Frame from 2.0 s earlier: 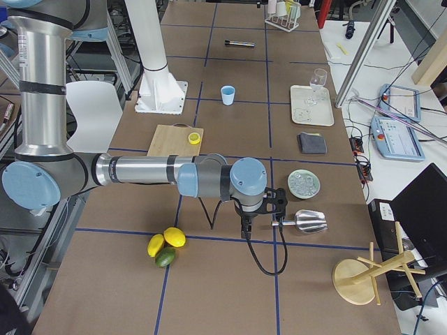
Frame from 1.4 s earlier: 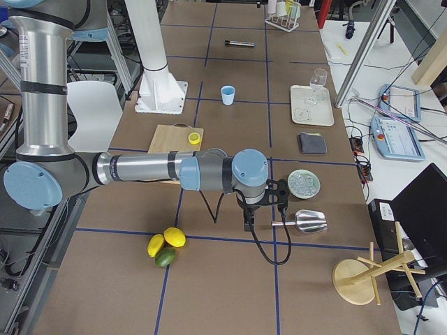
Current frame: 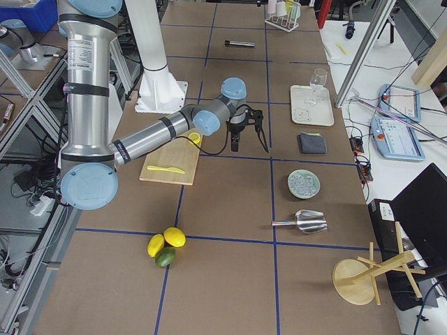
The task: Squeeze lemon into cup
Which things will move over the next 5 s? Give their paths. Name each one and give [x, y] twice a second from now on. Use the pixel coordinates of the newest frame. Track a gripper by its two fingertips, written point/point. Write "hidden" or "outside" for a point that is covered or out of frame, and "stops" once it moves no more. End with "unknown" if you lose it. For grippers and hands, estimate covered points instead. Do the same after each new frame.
robot's right gripper: [238, 136]/[237, 153] [220, 120]/[217, 135] [203, 120]/[200, 133] [197, 128]/[194, 142] [194, 133]/[191, 146] [193, 132]/[191, 146] [194, 131]/[192, 144] [195, 131]/[193, 145] stops

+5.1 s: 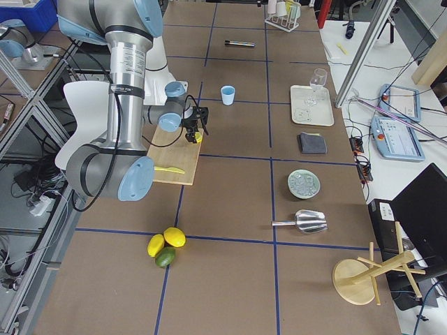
yellow lemon slice: [197, 136] [198, 133] [198, 130] [209, 115] [219, 99] [230, 83] [231, 83] [230, 85] [229, 87] hidden hidden
robot's right gripper: [197, 133]/[195, 142] [198, 132]/[197, 139] [198, 127]/[197, 134] [202, 115]/[200, 123] [215, 92]/[213, 99] [229, 79]/[227, 86] [231, 82]/[228, 88] [229, 82]/[227, 88] [229, 81]/[226, 89] [232, 80]/[229, 91] [247, 92]/[246, 103]

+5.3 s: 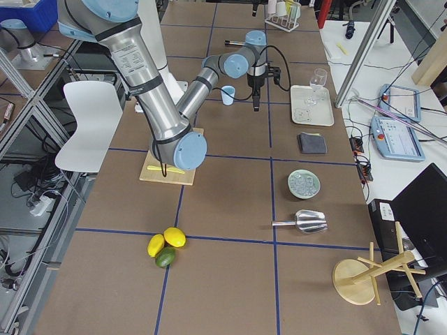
steel muddler with black tip: [240, 43] [240, 43] [240, 43] [240, 43] [240, 43] [240, 42] [245, 39] [258, 35] [256, 40] [254, 46] [247, 55]
robot's left gripper: [255, 10]/[253, 16] [251, 22]/[249, 29] [249, 34]/[248, 41] [248, 38]/[246, 45] [246, 41]/[245, 48] [246, 44]/[245, 46] [251, 38]/[250, 40] [267, 32]/[265, 35] [271, 33]/[270, 35] [262, 36]/[260, 37] [249, 48]/[247, 48]
robot's right gripper: [256, 99]/[256, 111] [266, 118]/[270, 134] [266, 128]/[270, 147] [266, 129]/[270, 148] [267, 129]/[271, 148] [267, 129]/[271, 148] [266, 132]/[270, 151] [259, 147]/[261, 167] [253, 174]/[256, 196] [245, 190]/[249, 214] [244, 192]/[247, 216]

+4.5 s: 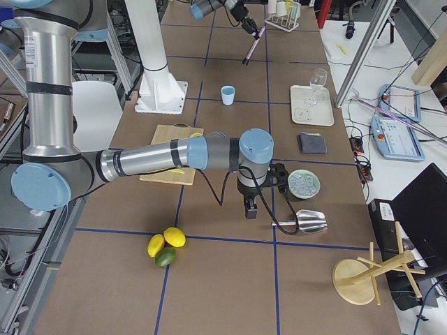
steel muddler with black tip: [254, 46] [247, 56] [240, 65] [236, 72] [236, 76] [235, 80] [234, 81] [239, 71] [242, 61] [241, 51] [241, 42]
robot's left gripper: [260, 37]/[259, 38] [248, 49]/[247, 49] [243, 60]/[242, 61] [242, 64]/[240, 65] [241, 69]/[239, 71] [241, 74]/[239, 75] [239, 75]/[238, 76] [241, 64]/[239, 65] [249, 55]/[247, 56] [250, 47]/[249, 48] [247, 38]/[246, 39]
robot's right gripper: [245, 190]/[249, 214] [244, 192]/[247, 216] [244, 192]/[246, 216] [244, 192]/[246, 216] [244, 191]/[247, 216] [245, 190]/[247, 215] [245, 190]/[247, 215] [242, 192]/[244, 217] [241, 195]/[242, 220] [241, 199]/[242, 224] [245, 200]/[247, 225]

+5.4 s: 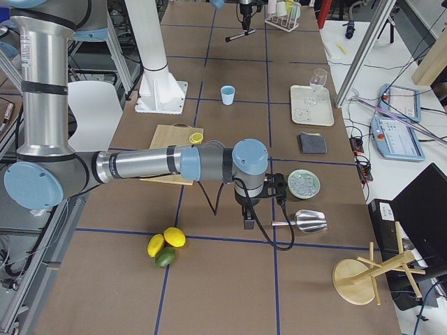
robot's left gripper: [247, 33]/[246, 35] [245, 33]/[244, 35] [244, 38]/[244, 41] [245, 40]/[244, 43] [246, 37]/[246, 45] [252, 32]/[251, 40] [262, 6]/[259, 13] outside stops
robot's right gripper: [246, 199]/[248, 224] [247, 198]/[249, 223] [248, 195]/[250, 219] [249, 191]/[251, 216] [249, 190]/[251, 215] [249, 190]/[251, 215] [249, 190]/[251, 215] [248, 192]/[250, 216] [246, 194]/[248, 218] [242, 201]/[242, 226] [239, 205]/[239, 230]

